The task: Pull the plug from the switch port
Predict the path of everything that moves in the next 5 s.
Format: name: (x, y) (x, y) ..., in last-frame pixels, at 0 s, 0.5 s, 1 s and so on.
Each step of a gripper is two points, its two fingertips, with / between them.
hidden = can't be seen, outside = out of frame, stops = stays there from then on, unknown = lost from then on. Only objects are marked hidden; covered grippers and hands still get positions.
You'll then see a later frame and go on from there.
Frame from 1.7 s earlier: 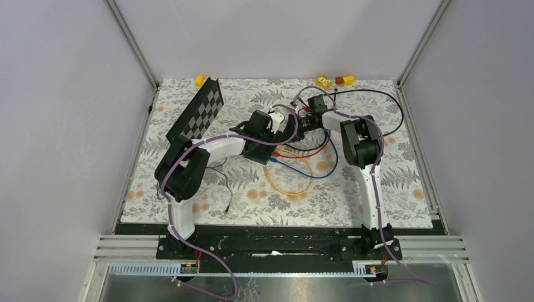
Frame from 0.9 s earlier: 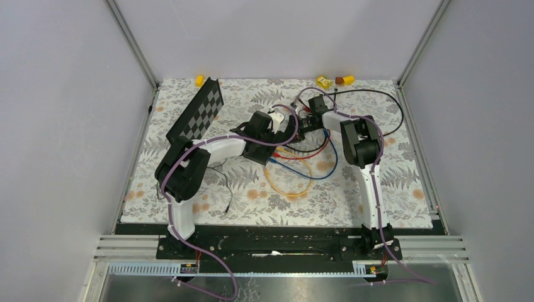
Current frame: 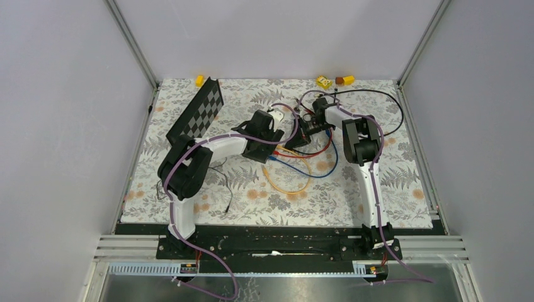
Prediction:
black cable: (315, 129) (313, 121) (310, 114) stops
robot's left gripper: (256, 137)/(272, 147) (255, 131)/(272, 143) (243, 121)/(263, 132) (238, 122)/(257, 133) (238, 124)/(258, 136) (239, 127)/(258, 138) (238, 129)/(256, 141) (239, 136)/(256, 149) (238, 142)/(254, 155) (239, 153)/(254, 162) (244, 151)/(258, 161)
robot's right gripper: (286, 147)/(286, 148) (284, 126)/(285, 127) (280, 89)/(281, 89) (277, 82)/(278, 82) (281, 92)/(282, 92) (281, 89)/(290, 89) (293, 100)/(304, 97) (296, 135)/(305, 133) (283, 148)/(291, 147) (281, 147)/(287, 147) (277, 147)/(281, 148)

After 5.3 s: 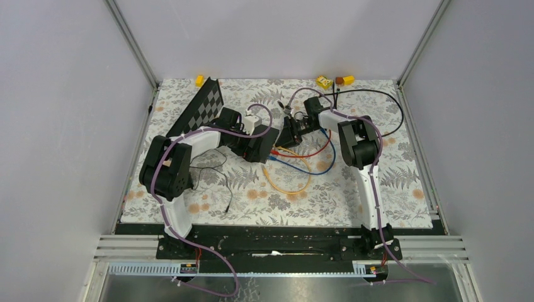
robot's left gripper: (246, 151)/(260, 161) (246, 151)/(260, 160) (246, 151)/(260, 160) (246, 151)/(260, 160) (246, 151)/(260, 161) (246, 151)/(260, 161) (244, 151)/(259, 162) (237, 138)/(254, 151) (253, 140)/(268, 155) (260, 145)/(275, 160) (258, 142)/(274, 156)

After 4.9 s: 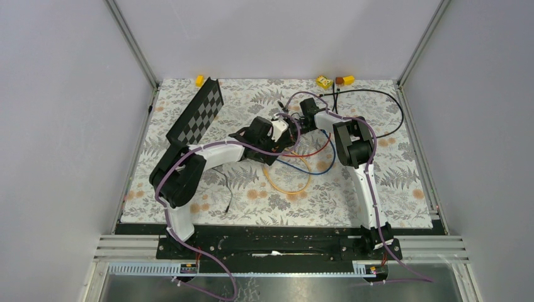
yellow cable: (287, 171) (287, 171) (286, 170) (286, 170) (285, 169) (286, 169) (287, 169) (292, 163) (300, 150) (310, 138) (341, 102)
robot's left gripper: (258, 143)/(274, 157) (256, 138)/(272, 152) (256, 141)/(269, 152) (257, 142)/(268, 150) (257, 141)/(268, 150) (258, 141)/(269, 149) (258, 140)/(269, 148) (254, 138)/(269, 148) (254, 140)/(269, 152) stops
robot's right gripper: (273, 147)/(274, 149) (273, 147)/(274, 149) (273, 147)/(274, 148) (272, 147)/(272, 147) (272, 146)/(273, 147) (274, 146)/(275, 146) (277, 146)/(278, 147) (284, 137)/(285, 138) (296, 112)/(298, 112) (301, 99)/(303, 97) (319, 69)/(321, 67)

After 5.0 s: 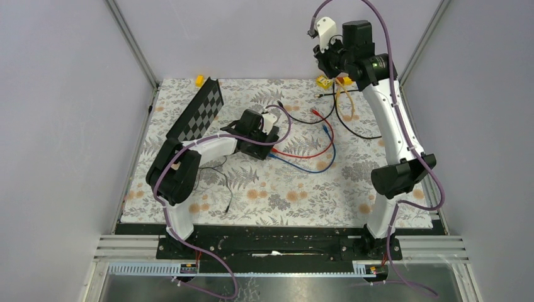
yellow cable: (344, 98) (325, 102) (310, 103) (320, 104) (319, 109) (315, 111) stops
robot's left gripper: (252, 140)/(268, 152) (251, 138)/(267, 151) (247, 140)/(264, 153) (247, 140)/(264, 153) (247, 140)/(264, 153) (248, 142)/(265, 155) (248, 142)/(264, 156) (247, 141)/(264, 155) (243, 133)/(260, 147) (229, 141)/(246, 154) (232, 142)/(248, 154)
robot's right gripper: (319, 66)/(321, 64) (309, 52)/(311, 51) (291, 76)/(293, 75) (316, 72)/(318, 72) (325, 86)/(327, 86) (320, 90)/(321, 90) (318, 86)/(325, 88) (319, 88)/(333, 90) (324, 91)/(340, 89) (300, 124)/(314, 119) (283, 145)/(295, 144)

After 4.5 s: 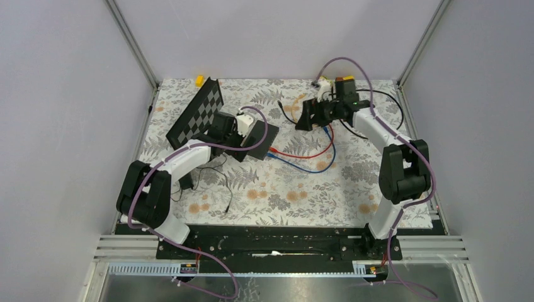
robot's left gripper: (228, 140)/(246, 153) (232, 142)/(248, 153) (239, 143)/(254, 152) (246, 149)/(259, 158) (246, 149)/(259, 158) (246, 149)/(259, 158) (247, 150)/(260, 159) (246, 150)/(260, 160) (253, 142)/(266, 155) stops
robot's right gripper: (296, 127)/(310, 122) (282, 147)/(294, 145) (275, 147)/(282, 148) (273, 151)/(277, 153) (273, 151)/(275, 154) stops

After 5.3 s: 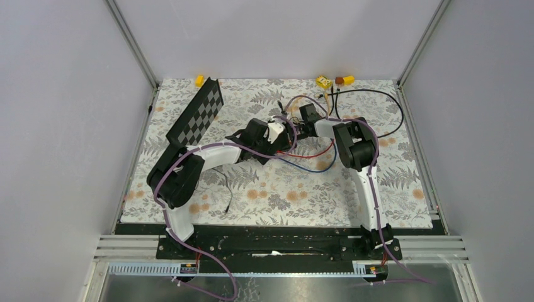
robot's left gripper: (254, 144)/(267, 156) (254, 144)/(267, 156) (254, 144)/(267, 156) (254, 144)/(267, 155) (257, 144)/(270, 155) (258, 144)/(271, 154) (258, 144)/(271, 155) (255, 144)/(271, 156) (260, 138)/(275, 151) (259, 136)/(274, 148) (258, 137)/(273, 146)

